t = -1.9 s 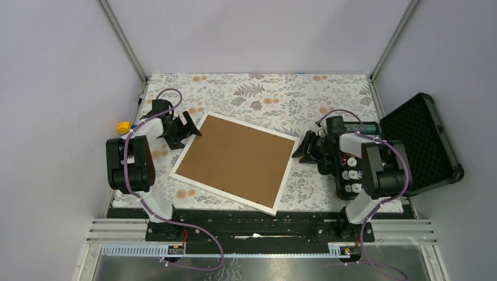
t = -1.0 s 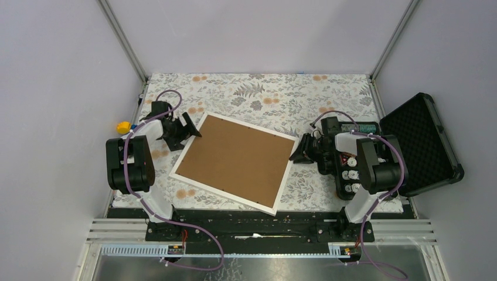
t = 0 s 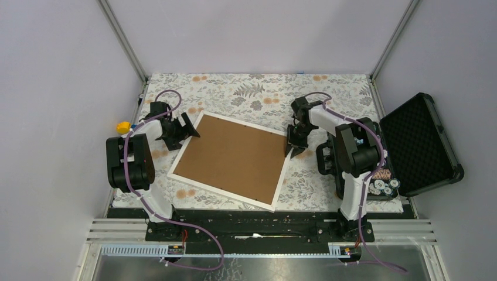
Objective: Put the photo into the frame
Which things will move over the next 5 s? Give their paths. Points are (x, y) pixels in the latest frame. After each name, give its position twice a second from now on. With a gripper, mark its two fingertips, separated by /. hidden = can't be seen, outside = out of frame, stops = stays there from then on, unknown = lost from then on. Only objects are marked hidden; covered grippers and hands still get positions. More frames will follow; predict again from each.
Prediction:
robot's left gripper: (184, 147)/(200, 136) (185, 147)/(201, 136) (185, 146)/(201, 136) (186, 145)/(202, 134) (187, 149)/(202, 138) (185, 157)/(200, 146) stops
robot's right gripper: (286, 157)/(290, 158) (286, 158)/(292, 158) (284, 158)/(299, 155) (275, 133)/(293, 137) (283, 147)/(298, 153) (277, 132)/(292, 137) (291, 166)/(297, 168) (290, 167)/(292, 168) (289, 169)/(291, 170) (286, 169)/(290, 170) (285, 170)/(289, 172)

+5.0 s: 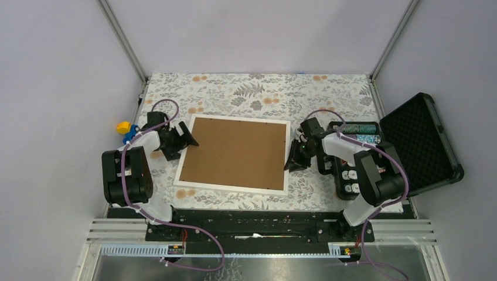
white picture frame with photo: (235, 153) (235, 152) (240, 152) (241, 151) (247, 146) (242, 145) stops
robot's left gripper: (183, 157)/(199, 145) (184, 153)/(199, 143) (184, 148)/(201, 138) (187, 157)/(202, 145) (211, 183)/(227, 174) (216, 162)/(233, 157) (191, 137)/(207, 126) (204, 141)/(222, 136) (221, 153)/(241, 153) (241, 166)/(260, 170) (257, 171)/(277, 184)
robot's right gripper: (284, 170)/(289, 171) (280, 169)/(289, 170) (278, 156)/(295, 159) (276, 143)/(292, 146) (263, 106)/(277, 111) (261, 98)/(277, 103) (277, 132)/(293, 138) (283, 149)/(291, 154) (282, 149)/(286, 153) stops

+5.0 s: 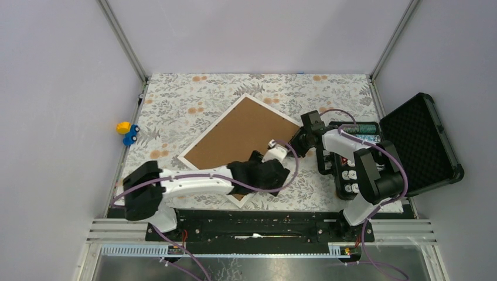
white picture frame with photo: (242, 146) (241, 145) (241, 144) (241, 144) (240, 144) (239, 144) (241, 144) (241, 144) (242, 143) (246, 140) (270, 122)
robot's left gripper: (256, 171)/(277, 183) (253, 168)/(267, 181) (248, 172)/(268, 187) (235, 162)/(257, 173) (241, 166)/(262, 177) (244, 170)/(264, 182) (252, 172)/(267, 187) (250, 169)/(261, 184) (249, 169)/(251, 174) (255, 160)/(258, 165) (263, 126)/(270, 131)
robot's right gripper: (282, 150)/(286, 154) (281, 141)/(281, 141) (275, 134)/(289, 148) (274, 147)/(284, 156) (274, 155)/(280, 160) (275, 155)/(278, 158) (277, 157)/(280, 160) (277, 156)/(279, 159) (276, 155)/(279, 157) (286, 92)/(305, 104) (327, 92)/(351, 102)

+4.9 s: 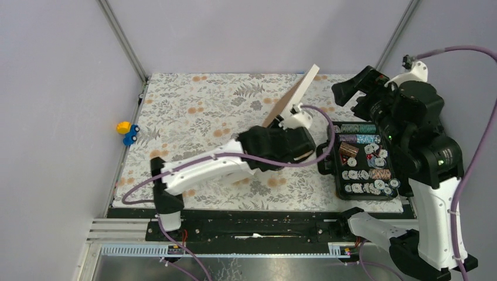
white picture frame with photo: (280, 123) (231, 120) (238, 133) (239, 130) (243, 123) (249, 111) (254, 109) (258, 107) (263, 105) (269, 104) (275, 103)
robot's left gripper: (265, 132)/(271, 137) (208, 114)/(215, 114) (207, 146)/(211, 143) (222, 157)/(225, 153) (226, 153)/(228, 145) (231, 156)/(246, 145) (224, 119)/(244, 117) (221, 114)/(243, 116) (215, 120)/(236, 123) stops
robot's right gripper: (333, 85)/(356, 96) (308, 115)/(331, 122) (291, 137)/(311, 142) (280, 163)/(293, 177) (279, 148)/(283, 155) (293, 110)/(304, 118) (284, 120)/(298, 124) (285, 135)/(289, 136) (309, 121)/(309, 121) (335, 117)/(335, 117) (313, 113)/(320, 114)

